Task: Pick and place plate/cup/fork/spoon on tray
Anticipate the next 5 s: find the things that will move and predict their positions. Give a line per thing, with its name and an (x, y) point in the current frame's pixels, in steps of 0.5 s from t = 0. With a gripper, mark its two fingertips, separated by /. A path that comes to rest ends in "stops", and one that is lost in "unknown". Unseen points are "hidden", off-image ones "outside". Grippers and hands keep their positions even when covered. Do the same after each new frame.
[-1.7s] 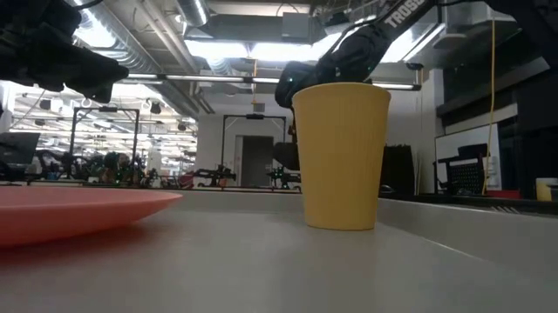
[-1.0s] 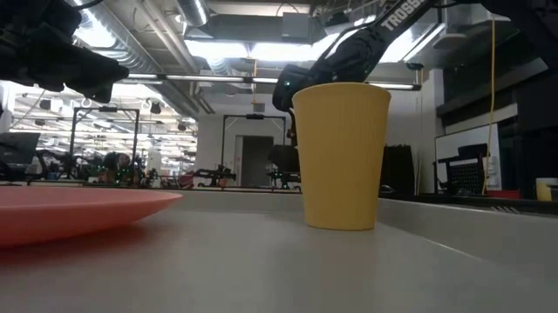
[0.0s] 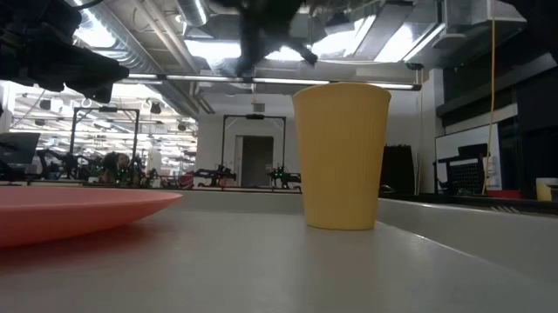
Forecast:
metal spoon: (275, 43) hidden (170, 74) (175, 127) (167, 200) (150, 250) stops
yellow ribbed cup: (341, 154) (341, 154) (341, 154) (341, 154) (341, 154) (341, 154) (341, 154) (341, 154) (339, 154) (332, 156) (323, 159)
robot's right gripper: (235, 78)/(235, 78) outside (200, 94)/(200, 94) (231, 189)/(231, 189) (215, 181)/(231, 190) (183, 122)/(199, 133) (224, 74)/(230, 78) (373, 116)/(374, 116) (367, 148)/(367, 148) (345, 149)/(345, 149) (329, 150)/(329, 150)

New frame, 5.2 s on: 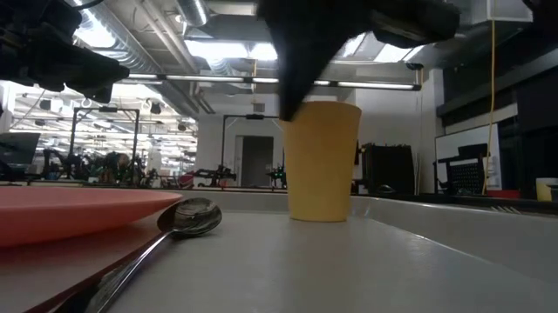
pink plate: (71, 213) (71, 213) (65, 212) (59, 210) stops
robot's right gripper: (291, 133)/(291, 133) (212, 218)/(214, 218) (198, 212)/(200, 212) (166, 204)/(168, 204) (172, 213)/(174, 213) (410, 160)/(412, 160) (456, 160)/(457, 160) (534, 121)/(535, 121) (517, 97)/(518, 97) (503, 93)/(510, 92) (537, 131)/(546, 130)

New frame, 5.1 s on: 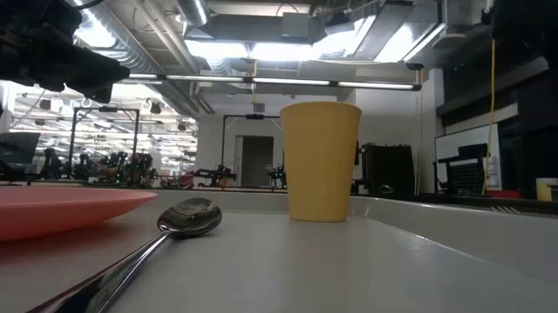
fork with peach handle: hidden hidden hidden hidden hidden hidden hidden (523, 155) (480, 76) (412, 61) (344, 227)
robot's right gripper: (536, 133)/(546, 133) (514, 145)/(525, 148) (524, 161)/(540, 162) (498, 148)/(517, 157) (521, 190)/(547, 194) outside outside outside (474, 87)/(485, 91) (323, 123)/(337, 129) (298, 233)/(312, 237)

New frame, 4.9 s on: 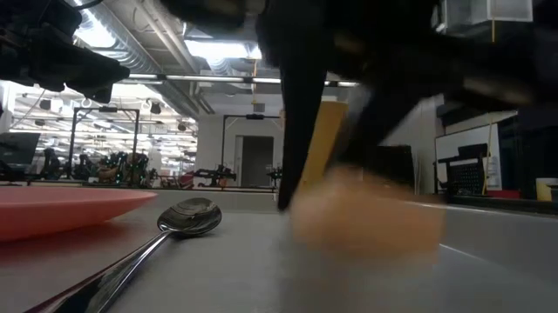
fork with peach handle: (359, 216) (281, 274) (287, 274) (345, 274) (350, 273) stops
robot's right gripper: (296, 211)/(310, 215) (281, 235)/(327, 248) (288, 232)/(332, 243) (302, 239)/(347, 248) (286, 199)/(329, 210) (316, 101)/(351, 112) (344, 93)/(358, 94) (363, 78)/(367, 80) (370, 113)/(371, 119) (418, 148)/(418, 155) (434, 131)/(418, 140)

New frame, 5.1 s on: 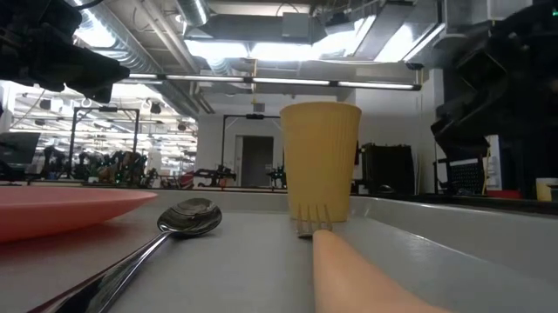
robot's left gripper: (131, 72)/(124, 68) (131, 72)/(124, 67) (131, 72)/(124, 68) (131, 72)/(124, 68) (131, 72)/(124, 68) (131, 72)/(124, 68) (131, 72)/(124, 68) (131, 72)/(124, 68) (131, 72)/(124, 68) (142, 78)/(137, 76) (144, 81)/(140, 79)
robot's right gripper: (434, 139)/(419, 147) (429, 135)/(414, 139) (429, 121)/(416, 127) (441, 115)/(429, 121) (446, 84)/(433, 91) (449, 71)/(436, 80) stops

